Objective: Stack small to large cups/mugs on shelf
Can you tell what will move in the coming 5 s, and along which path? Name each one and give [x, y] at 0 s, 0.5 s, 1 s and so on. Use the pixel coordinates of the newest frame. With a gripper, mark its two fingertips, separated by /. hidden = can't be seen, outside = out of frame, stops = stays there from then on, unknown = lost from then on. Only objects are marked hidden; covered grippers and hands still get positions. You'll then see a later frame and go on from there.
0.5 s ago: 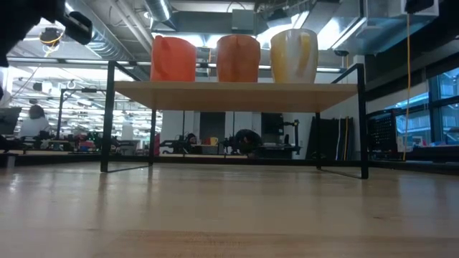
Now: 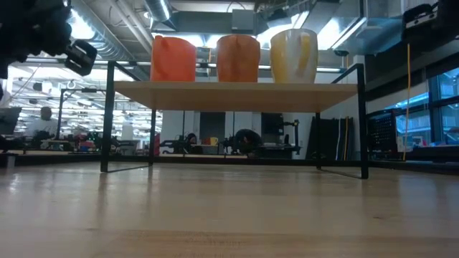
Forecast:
robot's left gripper: [70, 9]/[65, 5] [48, 31]/[40, 27] [67, 92]/[62, 89] [77, 88]/[73, 85] [101, 99]/[98, 96] stops
robot's right gripper: outside [447, 9]/[439, 12] [430, 42]/[423, 45] [435, 42]/[427, 44] stops

